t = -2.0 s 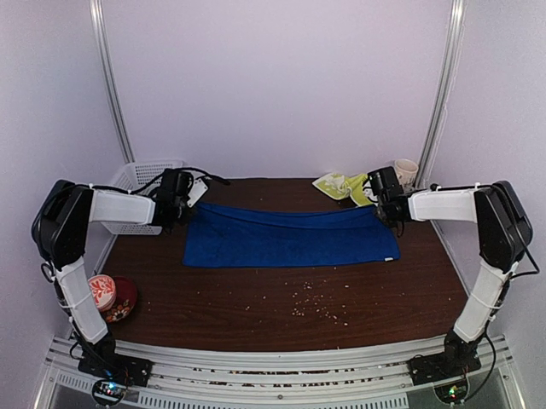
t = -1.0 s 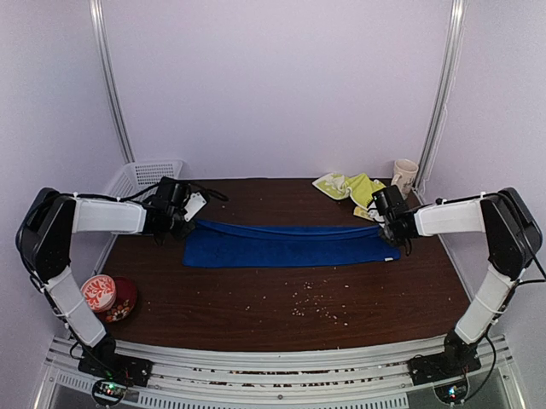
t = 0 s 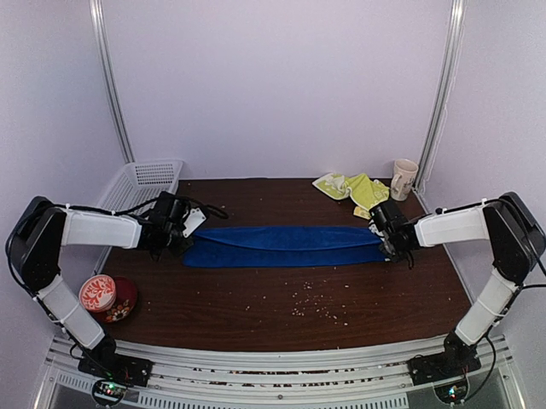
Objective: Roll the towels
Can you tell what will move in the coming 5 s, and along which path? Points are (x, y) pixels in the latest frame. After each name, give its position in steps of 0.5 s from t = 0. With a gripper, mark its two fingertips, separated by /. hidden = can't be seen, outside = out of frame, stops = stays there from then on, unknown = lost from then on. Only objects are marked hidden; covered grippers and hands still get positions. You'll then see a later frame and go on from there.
robot's left gripper: (183, 234)/(183, 235) (181, 237)/(181, 238) (179, 237)/(180, 237) (180, 241)/(183, 244) (179, 243)/(180, 244) (180, 243)/(180, 244) (174, 238)/(179, 243) (165, 228)/(184, 251) (165, 226)/(187, 251) (166, 229)/(188, 254) (167, 231)/(189, 256)
robot's right gripper: (400, 240)/(400, 240) (402, 241)/(402, 241) (401, 243)/(401, 243) (401, 246)/(402, 245) (402, 248)/(402, 248) (404, 247)/(404, 247) (404, 252)/(413, 240) (402, 231)/(430, 215) (403, 223)/(435, 223) (408, 233)/(438, 234) (418, 215)/(447, 223)

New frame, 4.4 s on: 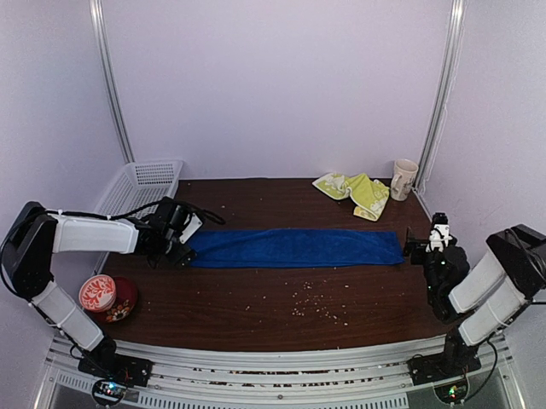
robot's left gripper: (166, 229)/(187, 254) (167, 231)/(189, 256) (172, 213)/(199, 232) (175, 214)/(204, 228) (174, 219)/(203, 232) (176, 222)/(203, 231) (176, 225)/(201, 233) (175, 230)/(200, 239) stops
robot's right gripper: (409, 229)/(440, 230) (418, 213)/(447, 221) (418, 216)/(447, 224) (416, 214)/(446, 221) (397, 186)/(427, 179) (379, 221)/(400, 212) (389, 236)/(406, 229) (388, 231)/(399, 229) (387, 236)/(395, 235) (389, 235)/(397, 235) (390, 232)/(397, 232)

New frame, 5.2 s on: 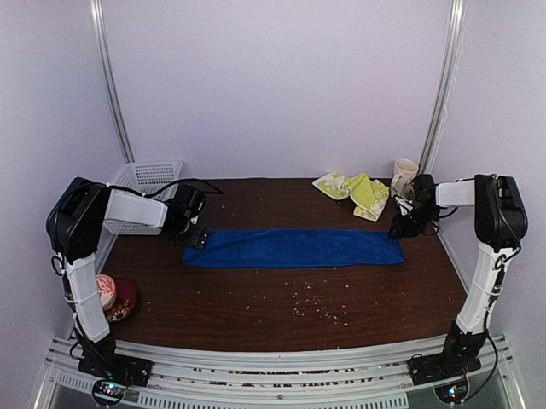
robot's left gripper: (175, 229)/(201, 239) (175, 229)/(201, 239) (173, 227)/(198, 239) (171, 226)/(197, 238) (170, 223)/(197, 236) (165, 217)/(192, 231) (171, 209)/(200, 224) (168, 219)/(198, 232) (170, 219)/(201, 232) (171, 221)/(201, 235) (172, 224)/(202, 238)
robot's right gripper: (390, 235)/(397, 235) (392, 235)/(393, 235) (396, 230)/(396, 230) (399, 218)/(399, 218) (397, 219)/(405, 218) (389, 210)/(401, 201) (328, 233)/(330, 217) (287, 246)/(289, 233) (288, 253)/(290, 243) (291, 253)/(292, 250) (291, 254)/(291, 253)

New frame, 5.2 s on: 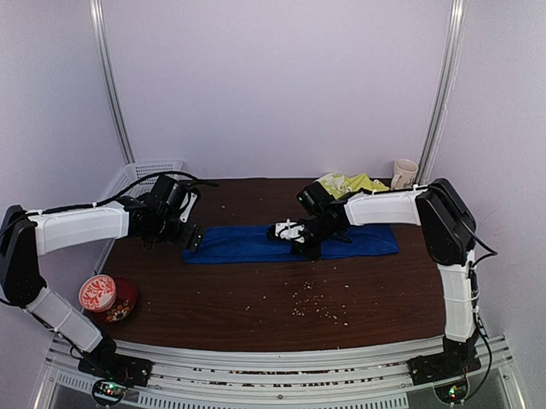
robot's left gripper: (172, 224)/(202, 238) (174, 227)/(203, 241) (175, 235)/(204, 248) (171, 231)/(200, 238) (170, 238)/(199, 244) (170, 235)/(199, 241) (170, 237)/(199, 242) (170, 236)/(199, 242) (170, 236)/(199, 242) (168, 241)/(197, 247) (169, 232)/(198, 238)
robot's right gripper: (292, 252)/(292, 252) (298, 260)/(298, 255) (301, 236)/(303, 225) (251, 239)/(253, 229) (233, 256)/(234, 249) (231, 255)/(232, 248) (234, 258)/(234, 254) (233, 254)/(233, 254) (233, 257)/(233, 257) (233, 256)/(233, 256) (254, 248)/(257, 231)

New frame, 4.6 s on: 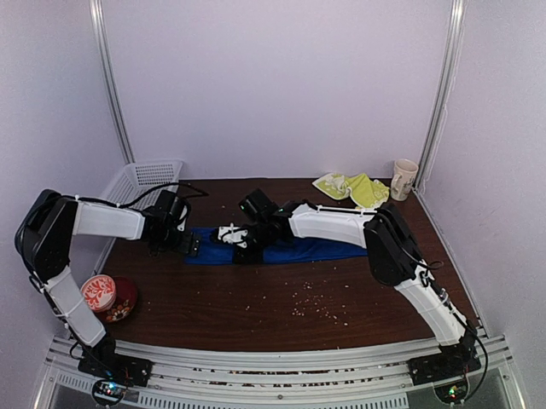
blue towel: (291, 244) (291, 244) (291, 244) (291, 244) (290, 244) (287, 245) (286, 245) (286, 245) (290, 250) (296, 255) (296, 256)
robot's left gripper: (169, 239)/(198, 246) (168, 233)/(197, 240) (172, 240)/(200, 253) (172, 238)/(200, 252) (168, 241)/(196, 255) (164, 244)/(192, 258) (162, 232)/(191, 245) (161, 239)/(189, 254) (163, 243)/(190, 258) (169, 248)/(197, 265) (168, 240)/(197, 257)
robot's right gripper: (234, 261)/(235, 254) (284, 222)/(291, 206) (368, 227)/(381, 217) (379, 233)/(393, 221) (391, 243)/(404, 230) (399, 244)/(412, 229) (387, 218)/(402, 207) (383, 236)/(397, 226) (388, 248)/(401, 237) (403, 258)/(417, 245) (400, 245)/(415, 239)

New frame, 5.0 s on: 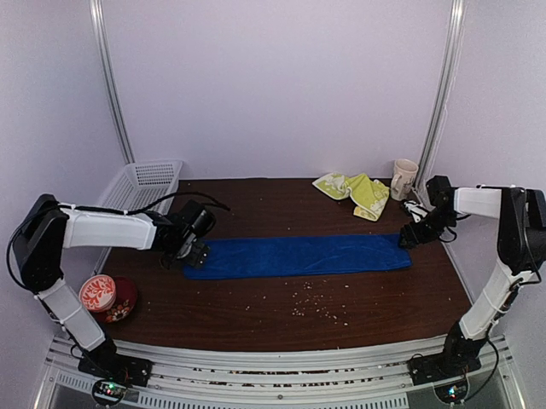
blue towel: (296, 256) (296, 256) (296, 256) (296, 256) (296, 256) (297, 256) (317, 256) (309, 255) (298, 254) (281, 256) (276, 257)
robot's left gripper: (168, 238)/(198, 253) (173, 225)/(206, 238) (172, 225)/(206, 238) (175, 227)/(209, 239) (178, 227)/(212, 241) (180, 227)/(213, 241) (179, 229)/(212, 242) (181, 232)/(215, 245) (173, 225)/(207, 237) (154, 220)/(189, 228) (157, 222)/(191, 230)
robot's right gripper: (399, 245)/(415, 239) (398, 252)/(413, 253) (399, 253)/(411, 255) (399, 252)/(408, 255) (401, 253)/(404, 254) (404, 254)/(404, 254) (426, 242)/(426, 242) (403, 219)/(403, 219) (326, 198)/(326, 198) (262, 211)/(262, 211) (250, 227)/(251, 227)

